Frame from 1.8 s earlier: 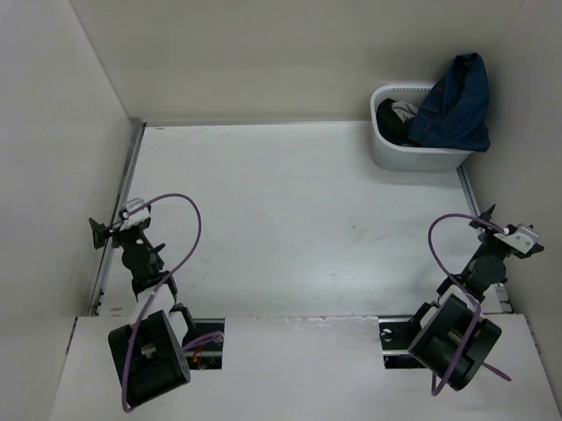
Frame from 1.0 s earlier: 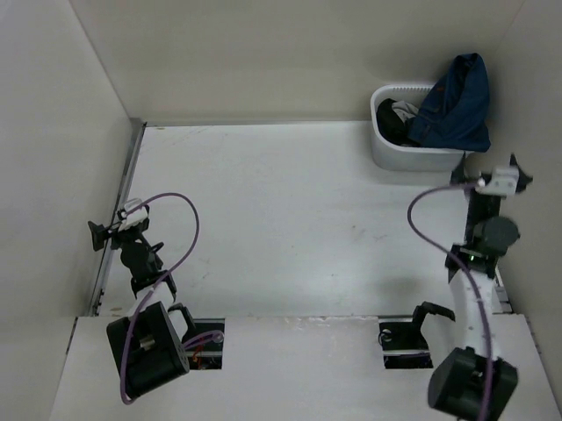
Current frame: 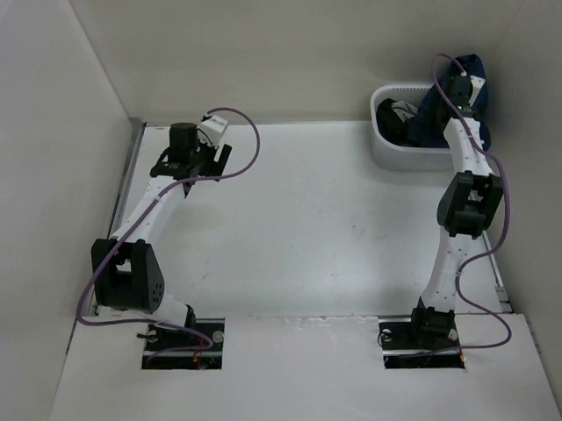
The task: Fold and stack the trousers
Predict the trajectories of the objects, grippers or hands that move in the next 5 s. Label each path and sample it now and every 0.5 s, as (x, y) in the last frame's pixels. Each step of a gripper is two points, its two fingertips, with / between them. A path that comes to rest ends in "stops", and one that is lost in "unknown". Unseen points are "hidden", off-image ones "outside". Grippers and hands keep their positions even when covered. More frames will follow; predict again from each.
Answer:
dark blue jeans: (455, 109) (436, 92) (393, 145) (337, 234) (319, 248) (312, 239) (273, 215) (257, 205) stops
robot's left gripper: (195, 155)/(220, 166) (185, 162)/(211, 173) (154, 153)/(186, 162) (134, 153)/(168, 159) (226, 188)/(245, 209) (239, 221)/(251, 242) (248, 237)/(256, 258) (258, 229)/(268, 251) (212, 192)/(233, 205) (243, 247)/(256, 267) (223, 233)/(240, 250)
robot's right gripper: (437, 123)/(464, 132) (461, 97)/(461, 97) (475, 7)/(475, 7) (297, 148)/(326, 139) (340, 206)/(369, 209) (342, 234)/(357, 243) (277, 152)/(281, 153) (327, 173)/(352, 184) (295, 244)/(321, 254) (281, 262)/(305, 274) (255, 269)/(277, 282)

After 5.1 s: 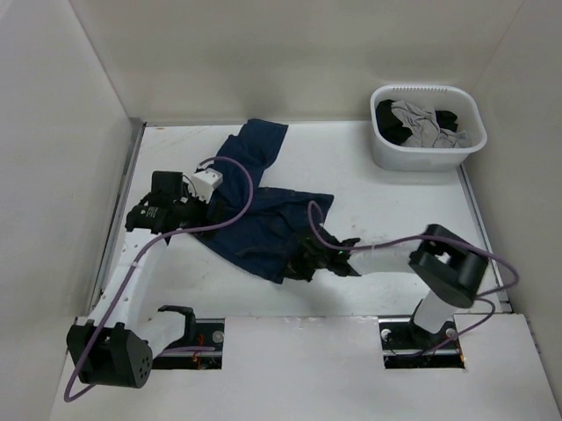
dark blue jeans: (256, 206) (288, 214) (299, 216) (294, 195) (300, 196) (304, 198) (306, 198) (310, 197) (311, 196) (304, 214) (304, 223)
robot's left gripper: (197, 215)/(219, 228) (251, 195)/(266, 216) (272, 192)/(285, 209) (242, 188)/(243, 189) (172, 207)/(189, 218) (142, 178)/(164, 186) (141, 181)/(162, 181) (147, 186)/(148, 186) (117, 204)/(119, 205) (109, 248)/(123, 252) (93, 245)/(114, 251)
robot's right gripper: (279, 272)/(279, 272) (351, 243)/(351, 243) (366, 248)/(366, 248) (376, 207)/(376, 207) (387, 221)/(387, 221) (403, 224)/(403, 224) (404, 231)/(404, 231) (419, 214)/(419, 214) (427, 230)/(427, 230) (420, 237)/(425, 266) (428, 246)/(431, 276)

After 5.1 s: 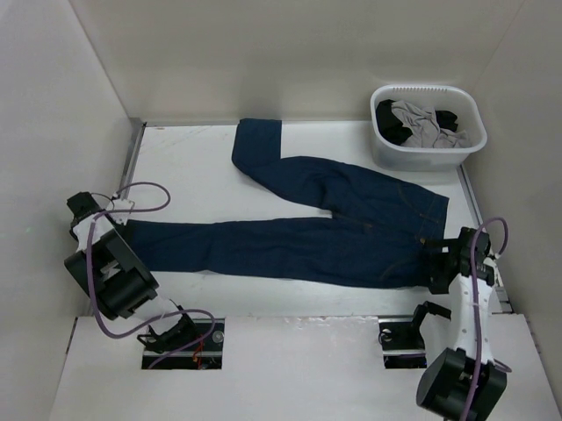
dark blue jeans: (304, 224) (304, 228) (304, 230) (304, 230) (303, 232) (299, 236) (295, 237) (292, 238) (289, 238) stops
robot's left gripper: (97, 250)/(118, 256) (92, 247)/(115, 253) (119, 218)/(138, 227) (212, 119)/(231, 129) (236, 158)/(248, 166) (194, 203)/(208, 214) (126, 187)/(146, 191) (149, 210)/(151, 210) (131, 206)/(133, 207) (127, 181)/(148, 186) (141, 191)/(143, 192)
robot's right gripper: (425, 248)/(428, 279) (435, 262)/(434, 292) (439, 228)/(451, 260) (404, 213)/(422, 238) (405, 225)/(418, 252) (403, 215)/(421, 240) (400, 195)/(425, 206) (409, 198)/(419, 202) (411, 218)/(416, 221) (420, 201)/(442, 220) (418, 194)/(436, 211)

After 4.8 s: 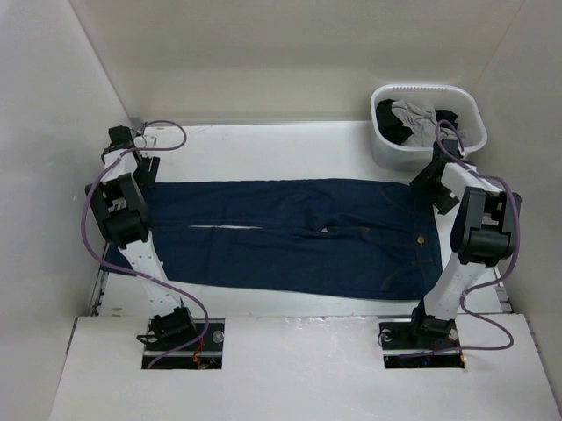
robot's left gripper: (132, 185)/(150, 189) (142, 193)/(144, 193) (126, 199)/(127, 200) (129, 194)/(138, 197) (123, 191)/(143, 196) (125, 191)/(146, 195) (122, 185)/(143, 186) (137, 189)/(147, 188) (138, 177)/(140, 177) (139, 172)/(141, 172) (111, 205)/(113, 205)
robot's right gripper: (419, 194)/(439, 212) (413, 201)/(419, 208) (410, 202)/(425, 224) (420, 203)/(437, 224) (416, 209)/(429, 228) (421, 220)/(421, 220) (407, 225)/(407, 225) (417, 218)/(417, 218) (431, 199)/(431, 199) (434, 206)/(434, 206) (427, 251)/(428, 255)

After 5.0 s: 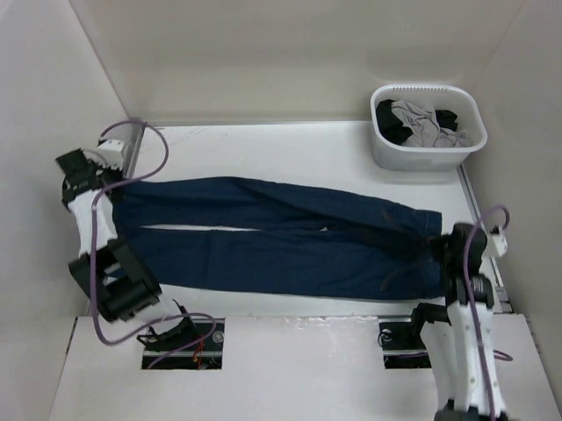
dark blue jeans: (281, 239) (286, 254) (286, 254) (286, 254) (285, 242) (286, 253) (286, 258) (288, 258) (289, 258) (292, 259) (296, 262)
robot's left gripper: (120, 188)/(122, 188) (140, 238)/(141, 238) (137, 231)/(139, 232) (128, 222)/(129, 223) (101, 185)/(103, 186) (120, 229)/(124, 230) (115, 233)/(131, 251) (150, 240)/(160, 256) (152, 245)/(165, 262) (167, 260)/(173, 267) (132, 223)/(133, 224)
robot's right gripper: (435, 235)/(435, 235) (423, 254)/(426, 273) (425, 240)/(424, 258) (423, 253)/(423, 253) (457, 211)/(457, 211) (429, 268)/(429, 268) (429, 269)/(429, 269) (429, 269)/(429, 269) (439, 261)/(439, 261) (441, 259)/(441, 259) (458, 250)/(458, 250)

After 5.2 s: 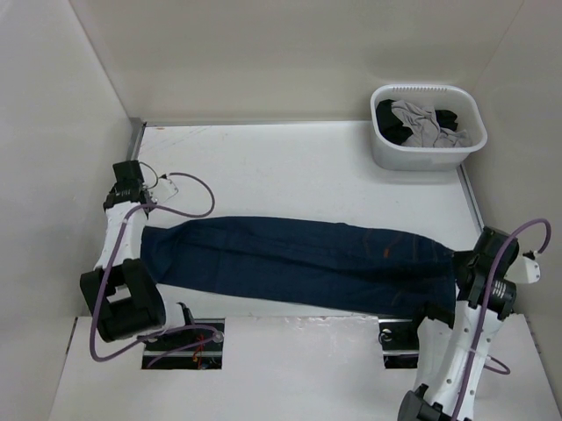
dark blue jeans: (299, 265) (301, 265) (301, 264) (298, 253) (294, 246) (294, 243) (294, 234) (294, 221) (293, 216) stops
robot's left gripper: (122, 213)/(123, 215) (131, 221)/(143, 239) (157, 226)/(162, 244) (148, 210)/(157, 226) (150, 201)/(162, 215) (151, 204)/(163, 217) (150, 204)/(163, 218) (149, 200)/(163, 214) (143, 192)/(160, 207) (152, 200)/(168, 215) (155, 199)/(171, 215)
robot's right gripper: (460, 260)/(460, 260) (437, 265)/(440, 281) (387, 266)/(391, 281) (385, 224)/(392, 237) (383, 204)/(394, 215) (333, 253)/(363, 260) (334, 262)/(363, 270) (336, 206)/(363, 212) (349, 201)/(377, 207) (348, 202)/(376, 208) (346, 187)/(373, 193)

